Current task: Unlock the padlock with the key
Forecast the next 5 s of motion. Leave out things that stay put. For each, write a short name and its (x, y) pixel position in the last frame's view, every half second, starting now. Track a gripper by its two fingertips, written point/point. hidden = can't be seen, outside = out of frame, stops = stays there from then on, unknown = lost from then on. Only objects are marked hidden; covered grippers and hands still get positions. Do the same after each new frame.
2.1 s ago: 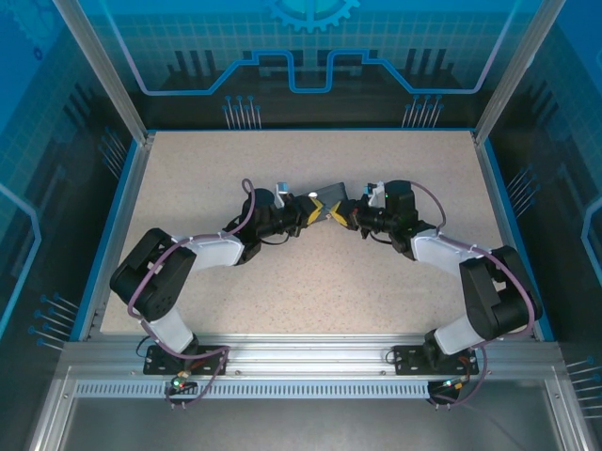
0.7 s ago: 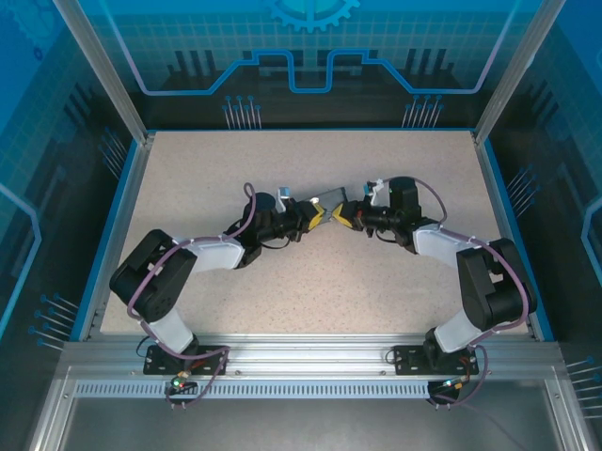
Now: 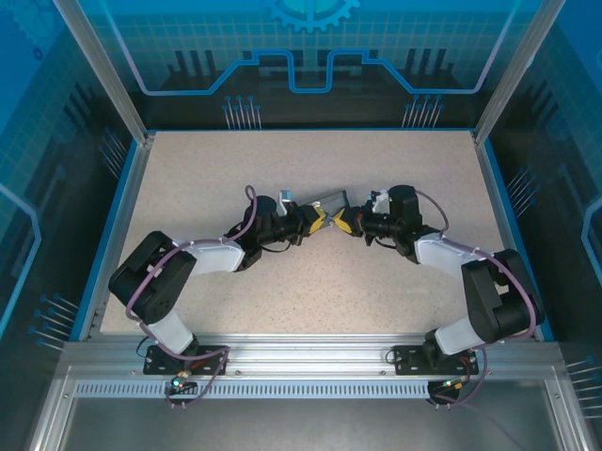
blue painted tin box: (323, 210) (323, 210) (321, 208) (316, 200) (312, 195) (311, 195) (313, 196) (315, 198) (317, 201) (319, 203) (318, 206)
small blue padlock: (325, 217) (325, 217) (324, 214) (321, 207) (318, 203) (317, 206) (319, 211) (320, 213) stops
small metal key: (332, 221) (332, 221) (329, 217) (326, 209) (324, 204) (323, 207) (325, 213) (327, 216) stops
robot's left gripper: (323, 218)/(324, 216) (323, 217)/(324, 216) (323, 215)/(323, 214) (321, 209)/(322, 208) (319, 205)/(319, 204) (316, 209)/(316, 208) (319, 215)/(319, 214) stops
robot's right gripper: (335, 219)/(336, 219) (335, 218)/(335, 218) (330, 214)/(330, 214) (327, 204)/(327, 204) (323, 199)/(323, 200) (322, 203)/(322, 203) (321, 197)/(326, 211) (331, 204)/(341, 222) (339, 216)/(355, 219) (338, 216)/(355, 208) (332, 217)/(348, 203)

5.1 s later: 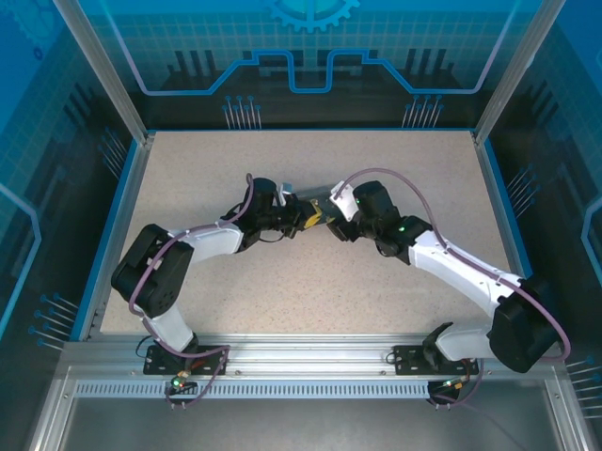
blue painted tin box: (318, 207) (319, 210) (319, 210) (319, 211) (319, 211) (319, 211) (319, 211) (320, 212) (320, 212) (321, 215) (323, 219)
small blue padlock: (321, 216) (321, 215) (320, 216) (320, 217) (320, 217) (320, 217) (319, 216) (320, 217) (322, 217) (323, 229) (325, 243)
small metal key: (329, 220) (328, 221) (327, 222) (327, 223) (327, 223) (327, 222) (327, 222) (328, 223) (329, 223) (330, 236) (330, 251)
robot's left gripper: (319, 215)/(319, 214) (319, 214)/(319, 213) (319, 214)/(319, 213) (318, 216)/(319, 215) (318, 216)/(319, 215) (318, 216)/(319, 215) (317, 216)/(318, 214) (318, 216)/(318, 215) (318, 217)/(319, 216) (318, 225)/(319, 224) (321, 252)/(321, 251)
robot's right gripper: (333, 220)/(349, 205) (335, 227)/(348, 213) (328, 230)/(340, 216) (325, 227)/(337, 214) (324, 221)/(335, 209) (325, 221)/(335, 210) (324, 217)/(329, 212) (327, 217)/(327, 217) (332, 212)/(342, 205) (335, 221)/(346, 218) (337, 242)/(346, 243)

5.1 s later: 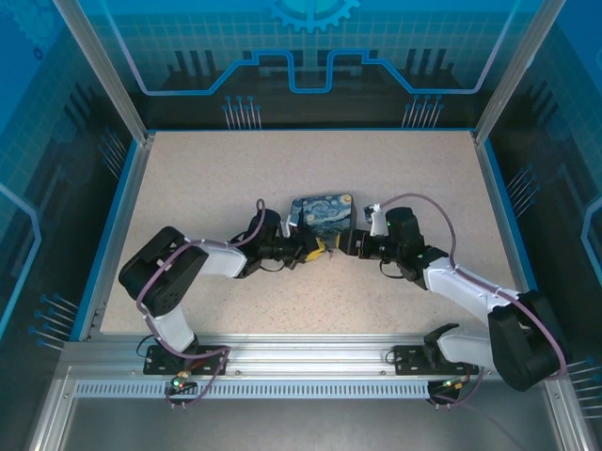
blue painted tin box: (324, 220) (328, 213) (336, 214) (333, 208) stops
small blue padlock: (325, 246) (332, 240) (339, 242) (339, 238) stops
small metal key: (330, 254) (339, 245) (347, 255) (344, 251) (340, 247) stops
robot's left gripper: (322, 250)/(323, 250) (329, 242)/(330, 241) (321, 252)/(331, 240) (313, 241)/(327, 228) (296, 227)/(314, 212) (267, 189)/(293, 177) (270, 171)/(297, 157) (293, 189)/(320, 177) (296, 201)/(324, 191) stops
robot's right gripper: (337, 240)/(347, 241) (345, 236)/(358, 240) (348, 235)/(360, 241) (343, 216)/(355, 223) (345, 215)/(356, 221) (351, 226)/(363, 231) (350, 235)/(360, 238) (344, 240)/(352, 242) (345, 238)/(353, 239) (343, 238)/(350, 239) (338, 235)/(345, 236)

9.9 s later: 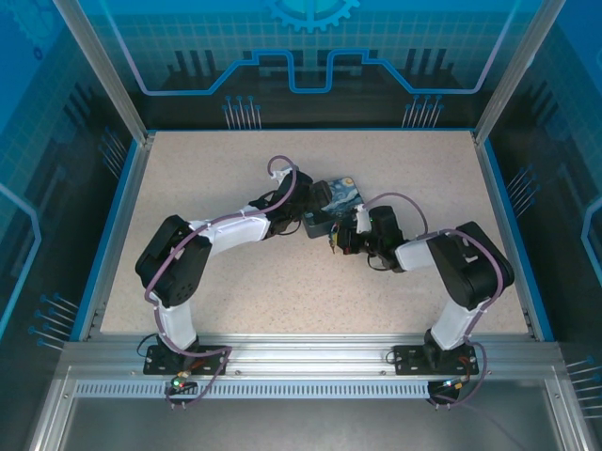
small blue padlock: (334, 237) (339, 239) (341, 238) (342, 237) (342, 236) (343, 235) (344, 234) (345, 234) (349, 232) stops
small metal key: (333, 248) (335, 252) (336, 252) (336, 251) (335, 250) (335, 248) (335, 247) (335, 246) (339, 241) stops
robot's left gripper: (295, 203)/(323, 191) (295, 192)/(325, 184) (284, 201)/(316, 202) (281, 205)/(312, 208) stops
robot's right gripper: (336, 237)/(336, 237) (341, 240)/(341, 240) (344, 242)/(344, 242) (343, 241)/(344, 241) (343, 241)/(343, 242) (344, 240)/(344, 240) (344, 239)/(344, 239) (344, 238)/(344, 238) (348, 236)/(348, 236) (347, 234)/(347, 234) (352, 233)/(352, 233)

